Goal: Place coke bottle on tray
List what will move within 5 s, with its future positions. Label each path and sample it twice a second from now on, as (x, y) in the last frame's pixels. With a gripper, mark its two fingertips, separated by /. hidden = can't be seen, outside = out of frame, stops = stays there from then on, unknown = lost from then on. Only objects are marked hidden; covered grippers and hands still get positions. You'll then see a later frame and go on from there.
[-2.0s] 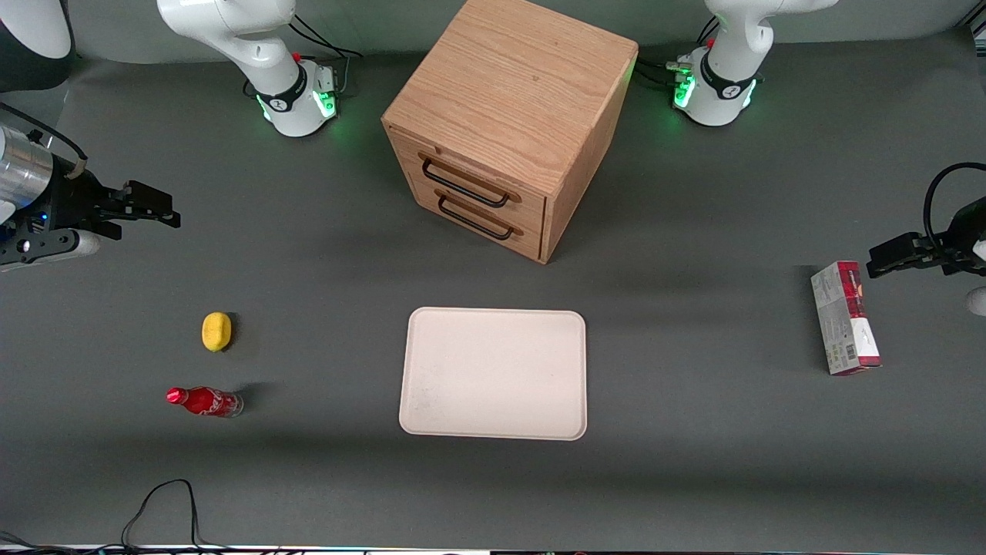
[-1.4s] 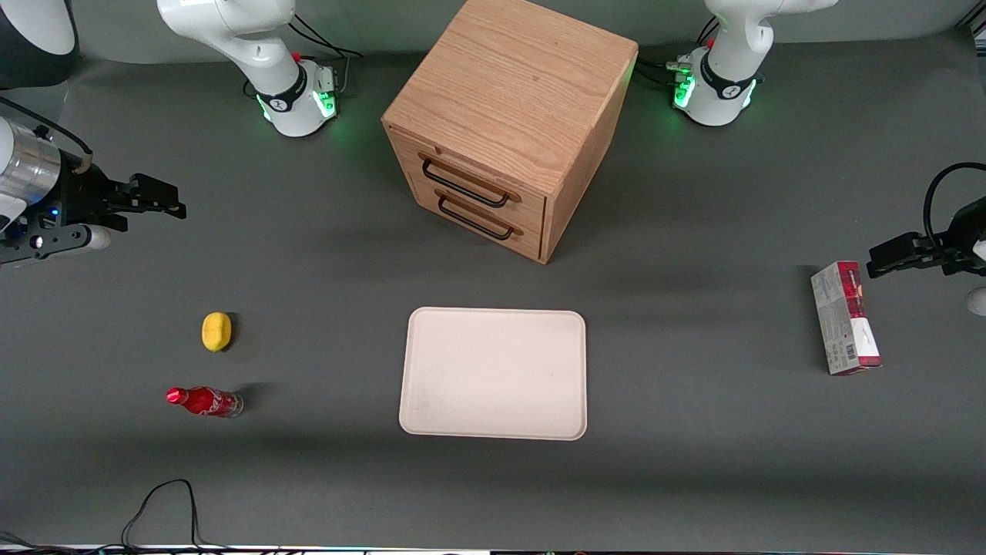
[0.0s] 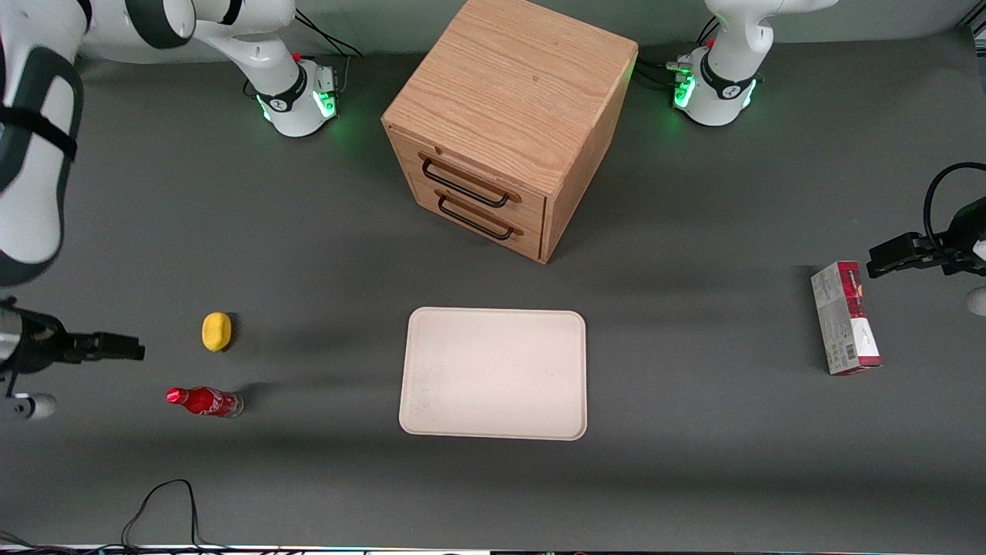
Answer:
red coke bottle: (208, 401) (208, 401) (208, 401) (208, 401) (208, 401) (208, 401) (206, 402) (162, 367) (142, 285) (172, 276) (285, 340)
gripper: (85, 355)/(141, 352) (95, 377)/(149, 374) (129, 400)/(179, 397) (149, 402)/(197, 399) (155, 402)/(200, 399) (179, 402)/(194, 401) (176, 402)/(192, 401) (124, 367)/(142, 366) (96, 279)/(116, 276) (126, 267)/(145, 265) (263, 340)/(281, 342)

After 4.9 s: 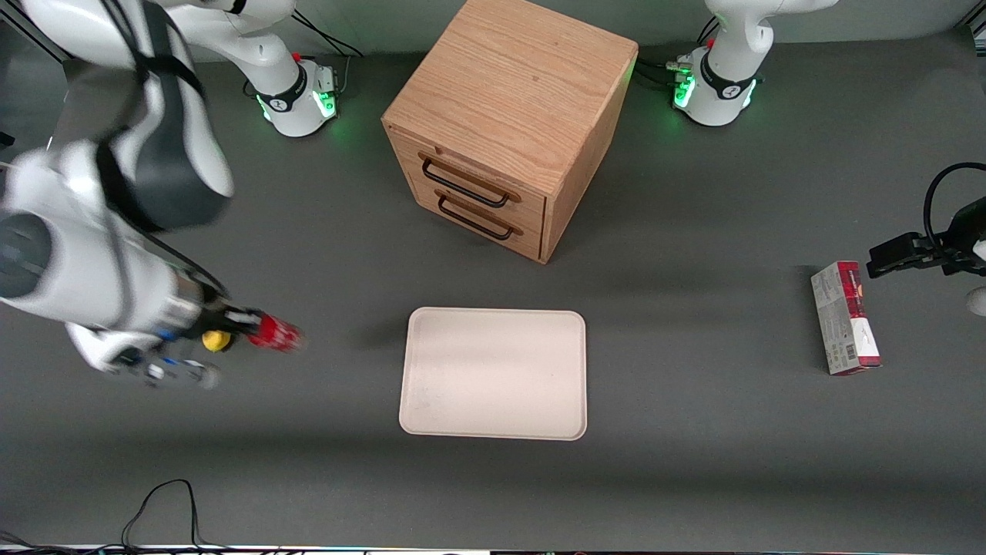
red coke bottle: (268, 330) (373, 391) (407, 395) stops
gripper: (236, 326)/(254, 328) (347, 386)/(363, 390) (387, 388)/(402, 391) (388, 388)/(404, 392) (384, 389)/(409, 394) (371, 387)/(417, 396) (335, 377)/(384, 384) (224, 340)/(276, 339) (149, 263)/(201, 257) (144, 254)/(195, 247) (150, 244)/(202, 237)

